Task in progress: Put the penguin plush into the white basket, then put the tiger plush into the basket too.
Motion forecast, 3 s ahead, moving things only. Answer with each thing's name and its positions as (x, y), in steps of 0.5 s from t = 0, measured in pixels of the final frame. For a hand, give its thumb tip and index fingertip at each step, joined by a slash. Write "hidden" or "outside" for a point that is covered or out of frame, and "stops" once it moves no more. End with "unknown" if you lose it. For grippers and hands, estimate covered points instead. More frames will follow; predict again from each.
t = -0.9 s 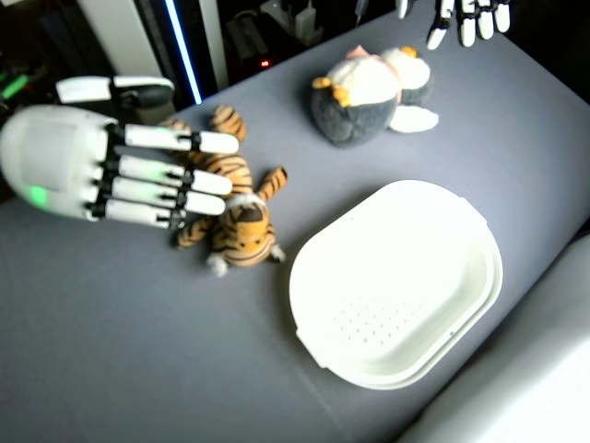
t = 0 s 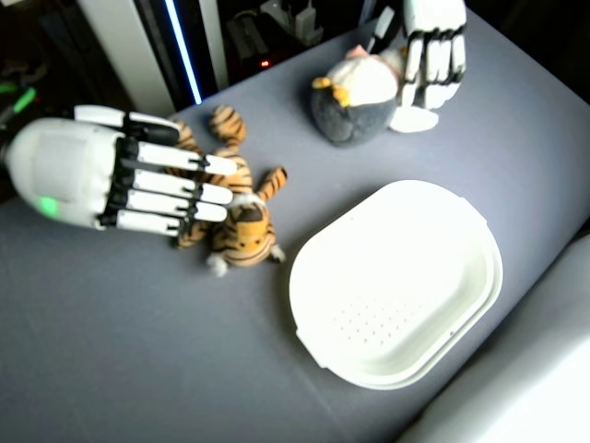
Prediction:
penguin plush: (371, 96) (421, 128) (461, 163) (460, 212) (458, 210) (456, 207) (454, 205)
tiger plush: (230, 197) (230, 197) (230, 197) (230, 197) (262, 223) (293, 249) (324, 275)
left robot hand: (178, 135)/(236, 167) (179, 138)/(235, 169) (181, 139)/(237, 163) (188, 131)/(249, 123) (229, 161)/(286, 152) (270, 191)/(323, 181) (312, 221)/(360, 210)
right robot hand: (371, 54)/(406, 104) (425, 77)/(464, 120) (462, 101)/(509, 137) (429, 129)/(503, 162) (415, 109)/(483, 133) (401, 89)/(463, 104) (387, 69)/(443, 75)

